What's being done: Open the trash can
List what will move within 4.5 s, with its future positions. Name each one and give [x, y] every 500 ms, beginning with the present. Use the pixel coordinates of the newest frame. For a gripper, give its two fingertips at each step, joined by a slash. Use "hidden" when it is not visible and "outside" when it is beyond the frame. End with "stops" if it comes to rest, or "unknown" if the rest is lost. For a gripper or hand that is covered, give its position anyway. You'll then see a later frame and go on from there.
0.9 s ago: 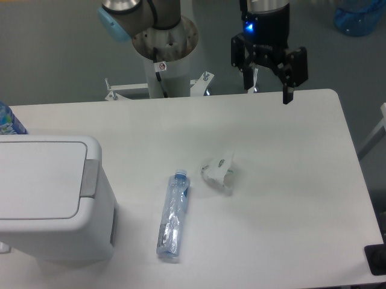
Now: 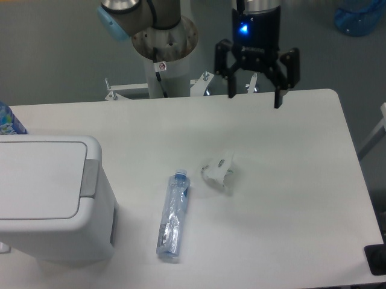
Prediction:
gripper: [272, 127]/[229, 116] [224, 151]/[176, 141] [160, 186]/[111, 174] [140, 201]/[94, 188] [132, 209]/[86, 195] [131, 212]/[86, 197] [129, 214]/[85, 199] stops

